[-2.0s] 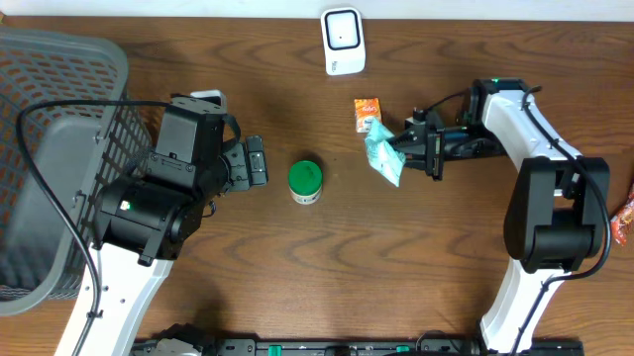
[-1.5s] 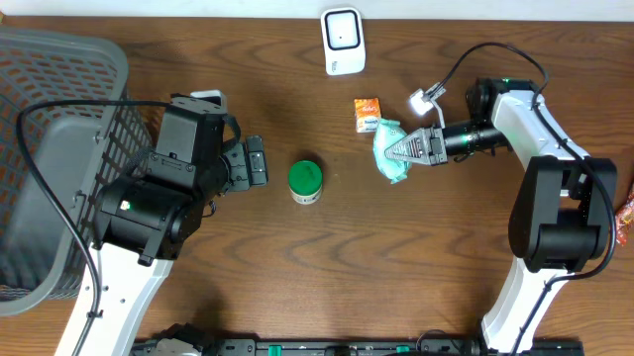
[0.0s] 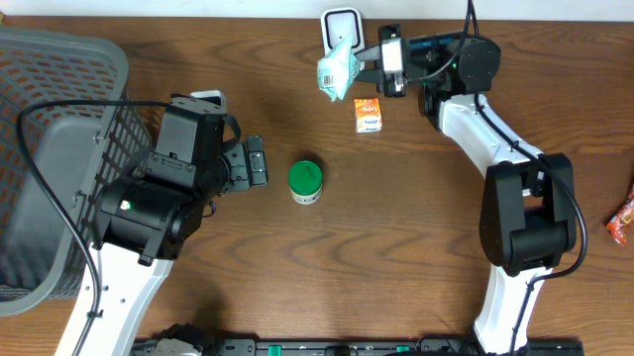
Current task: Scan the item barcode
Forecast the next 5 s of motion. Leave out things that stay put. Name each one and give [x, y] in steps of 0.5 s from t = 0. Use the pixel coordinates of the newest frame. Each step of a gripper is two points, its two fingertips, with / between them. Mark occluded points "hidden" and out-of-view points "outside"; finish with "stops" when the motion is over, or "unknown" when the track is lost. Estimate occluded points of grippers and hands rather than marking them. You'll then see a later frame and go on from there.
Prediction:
teal soft packet: [338, 70] [344, 87] [350, 104] [338, 100] [332, 89] [329, 77] [329, 68] [337, 67] [345, 66] [352, 69] [350, 58]
robot's right gripper: [332, 76]/[332, 73] [329, 75]/[329, 72] [337, 98]/[338, 99] [331, 103]/[332, 102] [315, 85]/[314, 82] [318, 87]/[318, 83] [321, 69]/[321, 66] [323, 67]/[323, 64] [330, 47]/[330, 45] [352, 84]/[353, 83] [344, 48]/[346, 47]

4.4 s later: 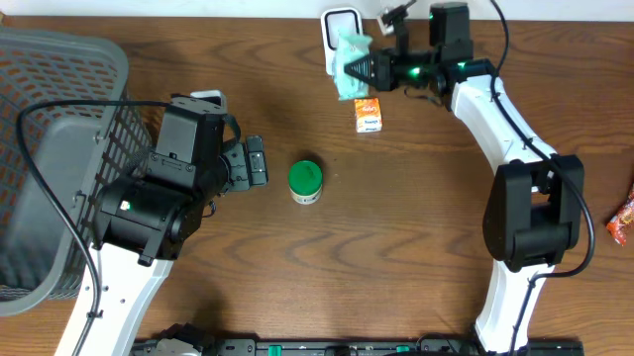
teal soft packet: [352, 65] [351, 67] [343, 23] [346, 19] [347, 39] [345, 46] [337, 42] [348, 50] [385, 52] [514, 117] [616, 169]
robot's right gripper: [348, 69]/[349, 69] [343, 55]/[346, 54] [345, 28]/[348, 27] [346, 29]/[348, 29] [348, 44]/[351, 44] [348, 44]/[350, 45] [340, 40]/[341, 42] [322, 34]/[323, 36] [392, 48]/[394, 50] [612, 99]/[615, 100] [611, 158]/outside

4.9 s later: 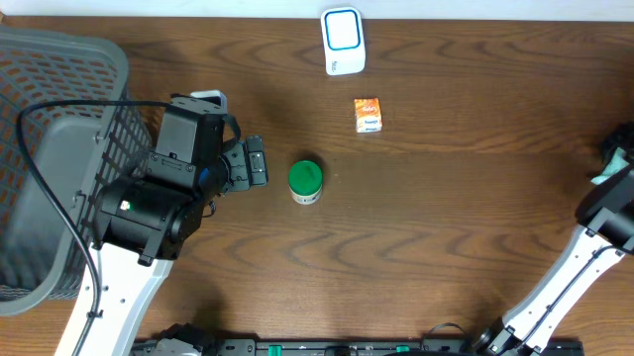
small orange tissue pack: [368, 115] [368, 115] [368, 115] [368, 115] [368, 124] [368, 148] [364, 160] [365, 164] stops
robot's right gripper: [611, 160]/outside [603, 70]/[631, 99] [419, 65]/[419, 65] [355, 75]/[355, 75] [368, 106]/[368, 106] [368, 130]/[369, 130] [339, 156]/[346, 151] [329, 134]/[362, 118] [348, 112]/[394, 130] [342, 147]/[379, 171] [342, 154]/[377, 176]

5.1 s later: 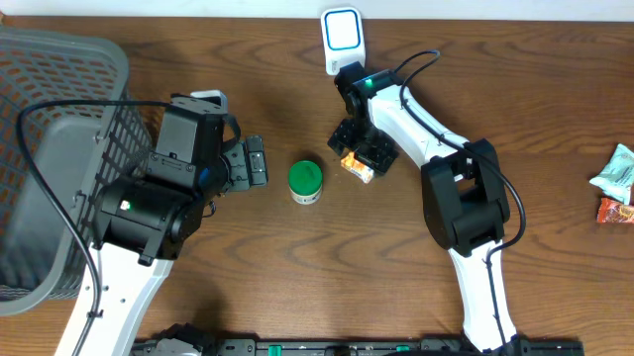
small orange tissue pack: [359, 164] [360, 163] [373, 159] [370, 165] [370, 177] [364, 178] [355, 169] [345, 116] [364, 39] hidden [341, 5]
robot's right gripper: [342, 154]/[374, 174] [348, 156]/[372, 168] [360, 147]/[384, 157] [353, 160]/[378, 173] [354, 172]/[379, 184] [348, 173]/[373, 185] [336, 163]/[360, 173] [329, 106]/[346, 115] [354, 15]/[373, 18] outside [334, 2]/outside

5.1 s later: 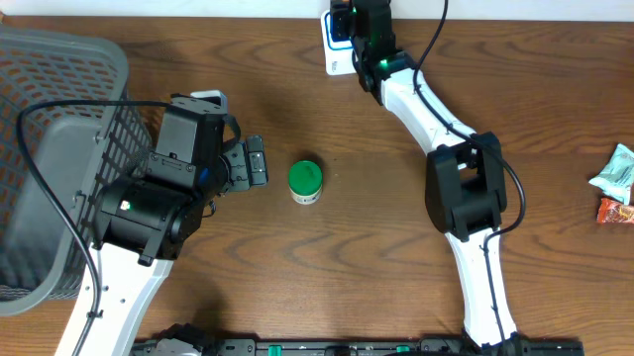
small orange tissue pack: [341, 5] [340, 15] [342, 22] hidden hidden hidden [595, 153] stops
robot's left gripper: [199, 154]/[257, 150] [199, 154]/[257, 150] [199, 154]/[257, 150] [199, 154]/[257, 150] [199, 154]/[257, 150] [199, 154]/[257, 150] [199, 154]/[257, 150] [199, 154]/[257, 150] [191, 156]/[250, 154] [91, 193]/[168, 182] [82, 218]/[160, 208]
robot's right gripper: outside [334, 15]/[355, 13] [336, 23]/[355, 21] [402, 15]/[424, 11] [577, 76]/[602, 78] [586, 148]/[612, 161] [621, 42]/outside [444, 52]/[484, 69] [337, 87]/[383, 100] [293, 147]/[340, 157] [280, 189]/[325, 196]

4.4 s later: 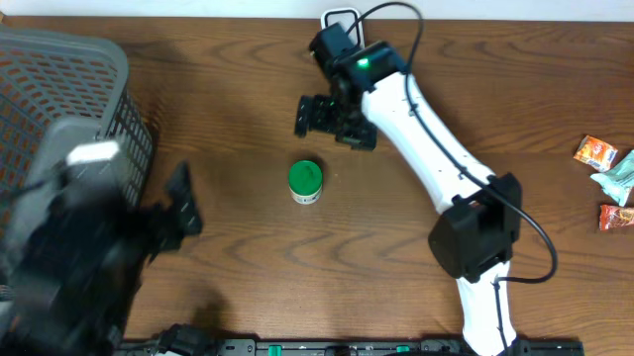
white jar with green lid: [305, 182] [305, 182] [305, 182] [305, 183] [309, 184] [338, 179] [383, 164] [391, 128] [421, 35] hidden hidden
robot's left gripper: [108, 176]/[183, 167] [81, 217]/[159, 206] [81, 222]/[159, 211] [82, 227]/[160, 217] stops
robot's right gripper: [300, 137]/[347, 148] [279, 182]/[325, 190] [283, 192]/[325, 202] [288, 185]/[323, 199] [293, 188]/[318, 198] [324, 179]/[350, 191] [364, 166]/[388, 181] [371, 124]/[389, 144] [404, 22]/[429, 35] outside outside

